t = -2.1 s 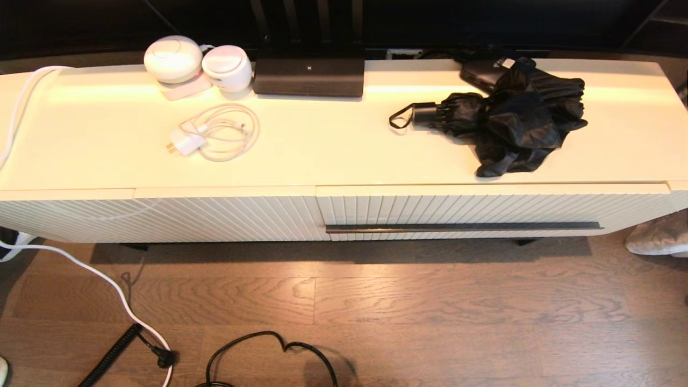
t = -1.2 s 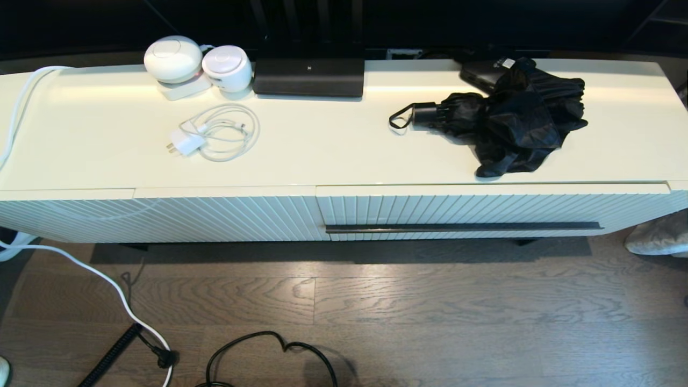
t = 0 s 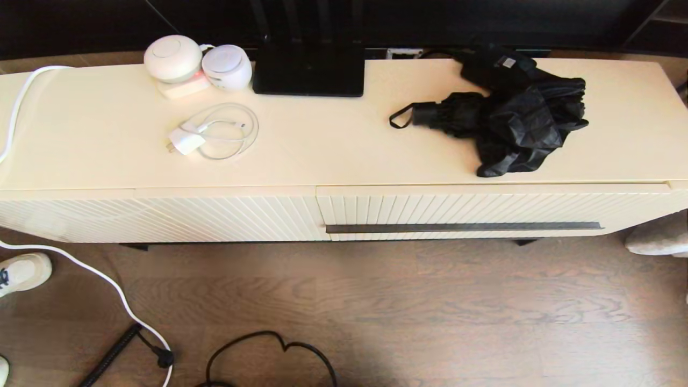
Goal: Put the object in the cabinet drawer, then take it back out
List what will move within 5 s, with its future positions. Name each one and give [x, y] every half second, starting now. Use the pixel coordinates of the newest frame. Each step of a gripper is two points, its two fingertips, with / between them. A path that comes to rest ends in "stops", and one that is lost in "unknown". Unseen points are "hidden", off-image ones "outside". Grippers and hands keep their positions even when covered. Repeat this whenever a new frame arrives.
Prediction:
robot's right gripper: outside [610, 303]/[612, 304] [562, 286]/[563, 286] [537, 272]/[538, 271] [524, 288]/[540, 258] [525, 323]/[537, 268] [492, 299]/[501, 243] [498, 307]/[497, 249] [503, 304]/[498, 248] [496, 308]/[490, 254] [489, 300]/[485, 248]

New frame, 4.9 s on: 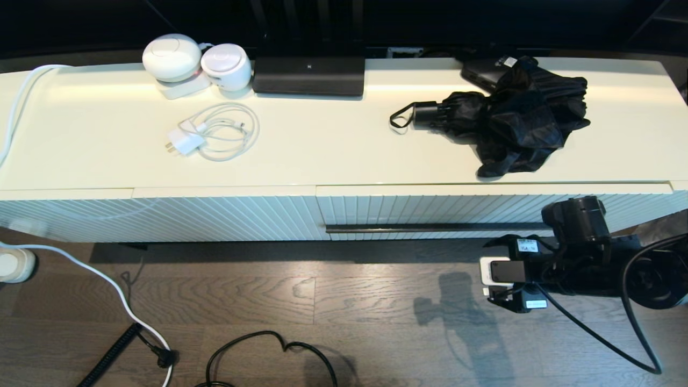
robot's right gripper: [490, 303]/[485, 250] [492, 295]/[489, 244] [488, 284]/[487, 233] [485, 277]/[484, 228] [484, 281]/[483, 233] [484, 289]/[482, 239] [488, 304]/[484, 252] [495, 314]/[489, 260] [502, 315]/[497, 259] [522, 323]/[514, 260] [556, 338]/[546, 262]

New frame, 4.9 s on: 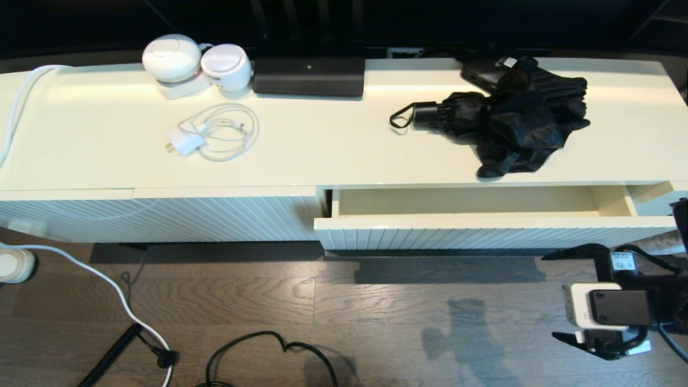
cream cabinet drawer with black handle: [485, 215] [485, 215] [485, 215] [485, 215] [485, 215] [486, 222] [487, 230] [488, 237] [489, 245] stops
robot's right gripper: [554, 340]/[543, 265] [557, 308]/[552, 231] [532, 301]/[524, 229] [514, 283]/[507, 217] [513, 287]/[504, 221] [523, 304]/[510, 235] [536, 334]/[518, 262] [544, 355]/[523, 278] [556, 376]/[530, 295] [560, 379]/[534, 296] outside/[537, 303]

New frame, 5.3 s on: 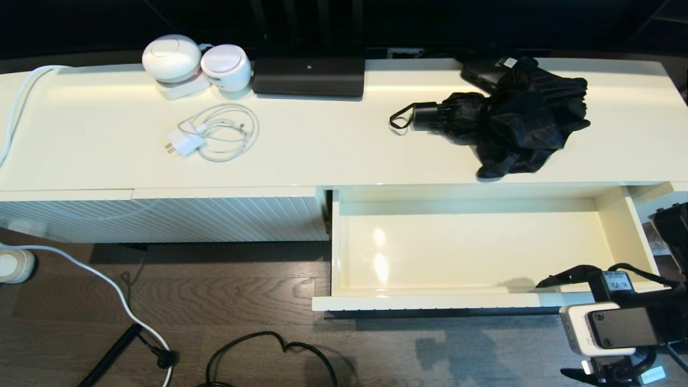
robot's right gripper: [564, 376]/[539, 292] [580, 363]/[557, 274] [626, 307]/[616, 251] [639, 277]/[639, 275] [587, 236]/[588, 234] [523, 180]/[524, 180] [506, 152]/[507, 154] [545, 161]/[546, 163] [540, 139]/[568, 171] [534, 91]/[564, 144] [537, 102]/[573, 157]

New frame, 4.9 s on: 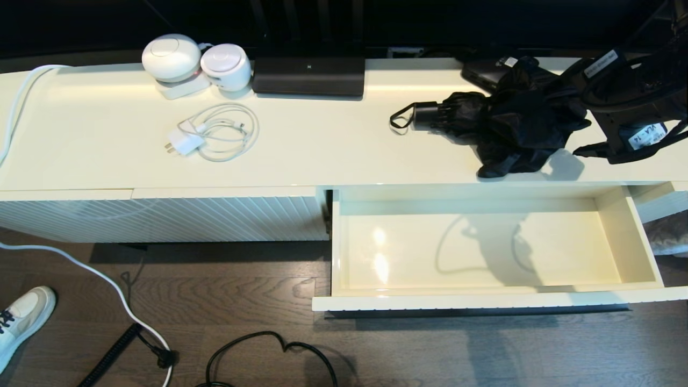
black folding umbrella: [507, 117] [507, 117] [507, 117] [507, 117] [506, 116] [506, 119] [506, 122] [513, 125] [528, 136] [553, 157] [577, 175]
robot's right gripper: [538, 99]/[573, 155] [533, 109]/[571, 166] [520, 114]/[556, 168] [516, 110]/[548, 162] [509, 112]/[540, 163] [513, 126]/[530, 153] [518, 145]/[519, 147] [528, 135]/[529, 136] [542, 132]/[543, 133] [562, 138]/[563, 139] [590, 164]/[591, 165]

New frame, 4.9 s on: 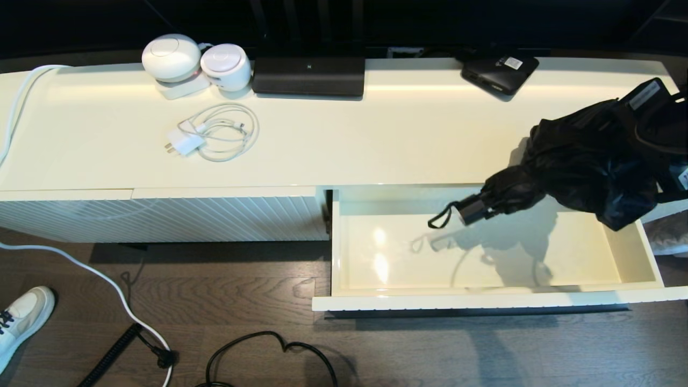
black folding umbrella: [572, 172] [588, 185] [592, 206] [586, 222] [579, 238] [571, 253] [549, 253] [527, 253] [519, 251] stops
robot's right gripper: [582, 158]/[583, 160] [599, 176]/[601, 177] [604, 195]/[606, 197] [607, 214]/[609, 216] [601, 229]/[602, 231] [592, 245]/[593, 247] [577, 243]/[578, 244] [563, 246]/[564, 248] [543, 225]/[569, 261] [552, 199]/[587, 250] [575, 202]/[607, 235]

